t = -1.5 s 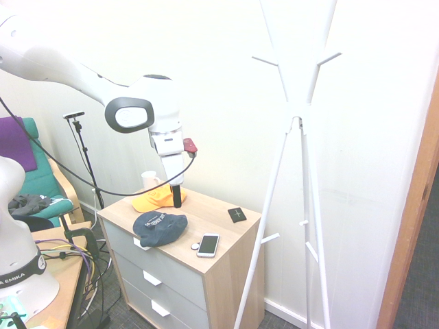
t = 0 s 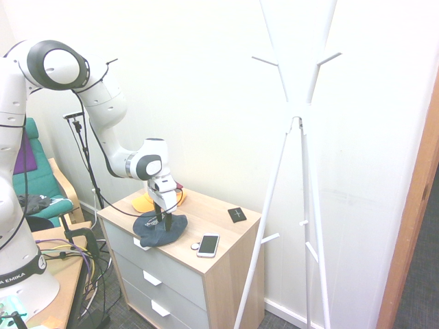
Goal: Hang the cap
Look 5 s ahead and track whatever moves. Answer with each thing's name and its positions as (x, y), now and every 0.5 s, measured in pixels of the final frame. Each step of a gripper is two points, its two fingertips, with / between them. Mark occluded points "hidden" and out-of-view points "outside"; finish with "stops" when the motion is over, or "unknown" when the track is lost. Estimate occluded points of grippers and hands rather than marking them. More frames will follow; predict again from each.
blue baseball cap: (160, 228) (160, 228) (160, 228) (160, 228) (178, 216) (198, 180) (224, 121) (245, 90) (260, 78) (269, 81) (263, 93)
gripper: (168, 227)/(160, 219) (172, 228)/(162, 222) (169, 229)/(164, 225) (170, 225)/(168, 223) (174, 197)/(174, 197) (191, 157)/(191, 157) (218, 100)/(218, 100) (217, 22)/(217, 22) (237, 23)/(237, 23) (249, 51)/(249, 51) (247, 56)/(246, 60)

